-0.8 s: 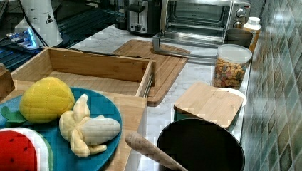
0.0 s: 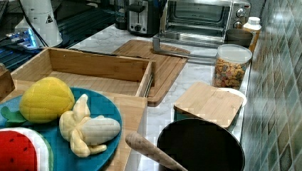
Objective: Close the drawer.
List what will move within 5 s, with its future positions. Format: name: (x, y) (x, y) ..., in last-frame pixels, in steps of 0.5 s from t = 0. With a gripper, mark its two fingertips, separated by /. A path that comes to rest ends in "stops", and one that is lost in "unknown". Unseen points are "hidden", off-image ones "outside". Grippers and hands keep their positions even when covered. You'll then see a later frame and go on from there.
wooden drawer: (86, 76) (86, 76) (86, 76) (86, 76) (86, 76) (83, 79) (78, 84) (70, 93) (61, 104) hidden hidden
black robot gripper: (160, 14)/(162, 12) (145, 24)/(146, 22) (132, 33)/(134, 31) (124, 43)/(126, 41) (116, 52)/(118, 50) (109, 59)/(111, 57) (102, 63)/(104, 61) (92, 73)/(94, 71) (86, 81)/(89, 79) (82, 87)/(85, 85) (78, 91)/(81, 88)

